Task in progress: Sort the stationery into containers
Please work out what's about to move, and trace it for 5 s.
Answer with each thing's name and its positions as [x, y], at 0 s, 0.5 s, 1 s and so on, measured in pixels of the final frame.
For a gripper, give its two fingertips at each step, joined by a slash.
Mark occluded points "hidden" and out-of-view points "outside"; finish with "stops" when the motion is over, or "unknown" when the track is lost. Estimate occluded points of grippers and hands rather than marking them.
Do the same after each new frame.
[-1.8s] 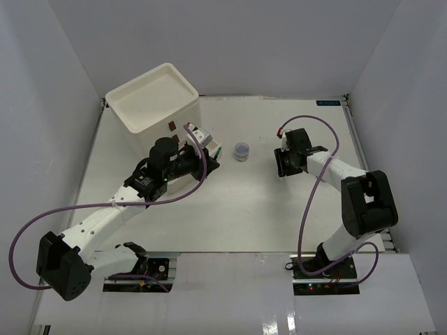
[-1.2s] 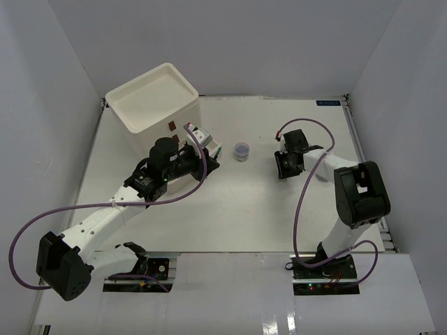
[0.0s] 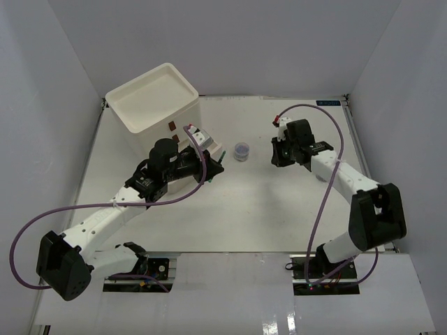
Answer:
green pen: [217, 166] [219, 170] [219, 169] [218, 168] [218, 168] [217, 168] [216, 170] [215, 171] [213, 172] stops
clear pen cap: hidden [253, 131] [242, 134] [230, 138] [223, 141] [222, 143] [220, 145] [218, 149] [216, 151] stops
robot's right gripper: [272, 161]/[274, 161] [252, 131]/[254, 130] [229, 134]/[231, 132] [222, 138]/[224, 136] [222, 141]/[223, 139] [221, 142]/[222, 140] [220, 147]/[221, 145] [216, 149]/[217, 147] [215, 151]/[217, 149] [214, 153]/[215, 151] [212, 152]/[213, 151]

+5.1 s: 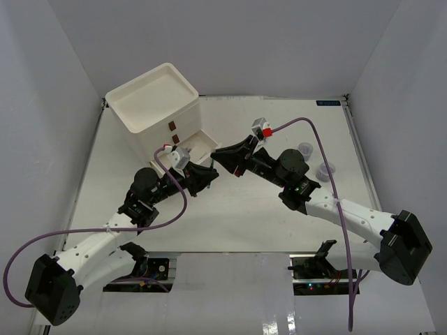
green pen: [210, 172] [209, 175] [211, 175] [214, 175] [216, 175] [218, 177] [220, 179] stops
clear pen cap: [213, 153] [212, 156] [215, 158] [218, 160] [221, 163] [222, 165] [224, 167] [226, 168] [225, 168] [225, 167] hidden
robot's left gripper: [218, 171]/[219, 173] [215, 174]/[217, 175] [219, 176]/[220, 178] [220, 173]/[221, 175] [224, 175]/[224, 177] [227, 182]/[227, 184] stops
robot's right gripper: [212, 153]/[213, 151] [211, 157]/[212, 155] [213, 163]/[216, 159] [214, 174]/[222, 160] [228, 175]/[234, 158] [231, 165]/[232, 144] [228, 173]/[225, 154] [220, 173]/[216, 156] [216, 169]/[214, 162] [213, 167]/[212, 164] [209, 168]/[209, 165]

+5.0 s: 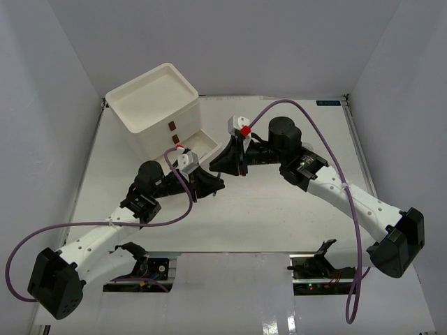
green pen: [218, 181] [216, 182] [219, 177] [219, 176] [218, 176] [217, 176] [217, 176] [219, 176] [221, 176] [222, 172] [222, 169]
robot's left gripper: [225, 183]/[225, 185] [222, 183]/[223, 185] [225, 176]/[226, 178] [224, 177]/[224, 178] [223, 176]/[224, 178] [222, 176]/[222, 177] [223, 180]/[224, 182] [225, 181]/[225, 182] [227, 178]/[228, 180] [230, 172]/[230, 174] [226, 169]/[227, 170]
robot's right gripper: [209, 168]/[209, 166] [208, 170]/[209, 168] [207, 165]/[208, 163] [210, 166]/[210, 164] [209, 166]/[210, 163] [209, 165]/[209, 163] [210, 167]/[211, 164] [213, 175]/[214, 171] [215, 173]/[218, 164] [215, 170]/[223, 152] [231, 163]/[247, 143]

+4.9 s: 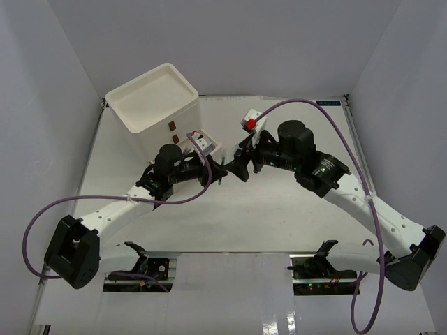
green pen: [222, 169] hidden hidden hidden [190, 158] stops
clear pen cap: [224, 155] hidden hidden hidden [194, 149] stops
robot's left gripper: [227, 171]/[228, 172] [207, 155]/[208, 156] [186, 156]/[188, 157] [185, 153]/[188, 157] [187, 137]/[198, 145] [169, 120]/[194, 123] [125, 115]/[151, 108] [97, 111]/[121, 99] [113, 117]/[132, 107] [120, 117]/[130, 113] [120, 117]/[128, 113]
robot's right gripper: [225, 165]/[239, 145] [252, 173]/[273, 157] [262, 185]/[283, 170] [263, 193]/[283, 178] [264, 194]/[284, 179] [260, 195]/[278, 181] [241, 193]/[256, 177] [225, 186]/[239, 171] [214, 180]/[230, 166] [205, 177]/[221, 165] [198, 171]/[207, 164]

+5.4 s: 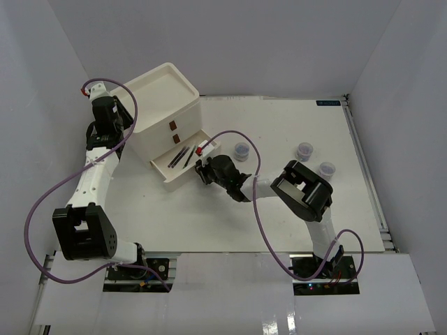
green pen: [189, 156] [178, 151] hidden hidden hidden hidden hidden hidden hidden hidden hidden
white drawer with brown handle: [185, 158] [179, 152] [173, 144] stops
robot's left gripper: [120, 117]/[128, 113] [121, 117]/[129, 113] [121, 117]/[129, 113] [121, 117]/[129, 113] [122, 117]/[131, 112] [116, 113]/[137, 104] [198, 124]/[218, 130] [231, 153]/[250, 160] [235, 148]/[252, 153] [234, 148]/[248, 152] [203, 85]/[223, 88]
robot's right gripper: [197, 169]/[198, 167] [191, 165]/[191, 165] [181, 154]/[182, 153] [175, 153]/[181, 147] [195, 161]/[207, 150] [225, 158]/[246, 144] [265, 173]/[288, 166] [275, 181]/[298, 175] stops

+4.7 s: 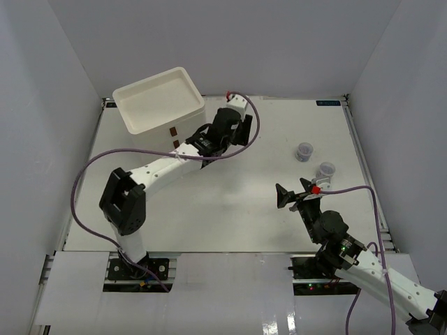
small jar of purplish clips: [325, 172] [325, 172] [325, 172] [325, 172] [325, 172] hidden hidden hidden [277, 170] [259, 173] [246, 175]
robot's left gripper: [231, 127]/[247, 132] [165, 74]/[184, 73] [165, 80]/[181, 79] [164, 78]/[185, 78] [156, 89]/[181, 91] [169, 160]/[189, 166] [171, 162]/[190, 168] [172, 163]/[191, 169] [179, 168]/[196, 174] [190, 163]/[205, 163] [206, 170]/[222, 169]
robot's right gripper: [277, 183]/[300, 178] [277, 185]/[299, 179] [277, 186]/[300, 180] [277, 186]/[301, 182] [297, 167]/[322, 170] [317, 164]/[339, 170] [316, 168]/[338, 175] [315, 168]/[330, 170] [274, 170]/[286, 163] [237, 176]/[244, 162] [228, 176]/[233, 160]

